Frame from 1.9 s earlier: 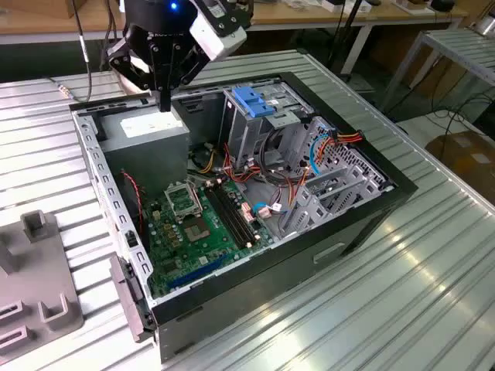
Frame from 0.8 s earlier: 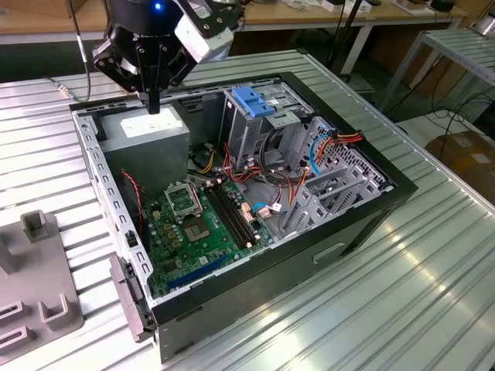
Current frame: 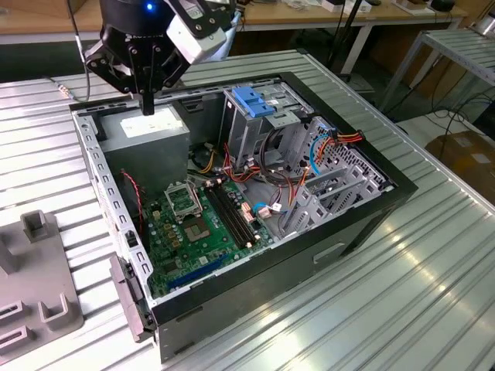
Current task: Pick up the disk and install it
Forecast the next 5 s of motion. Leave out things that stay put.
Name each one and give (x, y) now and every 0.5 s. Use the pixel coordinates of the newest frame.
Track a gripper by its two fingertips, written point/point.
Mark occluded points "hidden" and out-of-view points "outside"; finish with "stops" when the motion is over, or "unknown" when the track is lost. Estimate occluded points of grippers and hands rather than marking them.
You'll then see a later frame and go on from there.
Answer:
gripper: (151, 115)/(151, 115) (148, 116)/(148, 116) (143, 117)/(143, 117) (138, 118)/(137, 118) (133, 120)/(132, 120) (127, 121)/(127, 121) (120, 122)/(120, 122) (113, 123)/(113, 123) (108, 124)/(107, 124) (104, 125)/(104, 125) (99, 125)/(99, 125)

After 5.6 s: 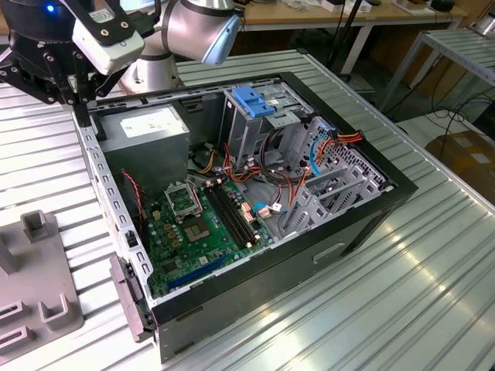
gripper: (90, 127)/(89, 127) (80, 129)/(80, 129) (68, 131)/(68, 132) (59, 133)/(59, 133) (51, 135)/(51, 135) (41, 137)/(41, 137) (28, 140)/(27, 140) (6, 143)/(6, 143) outside outside outside

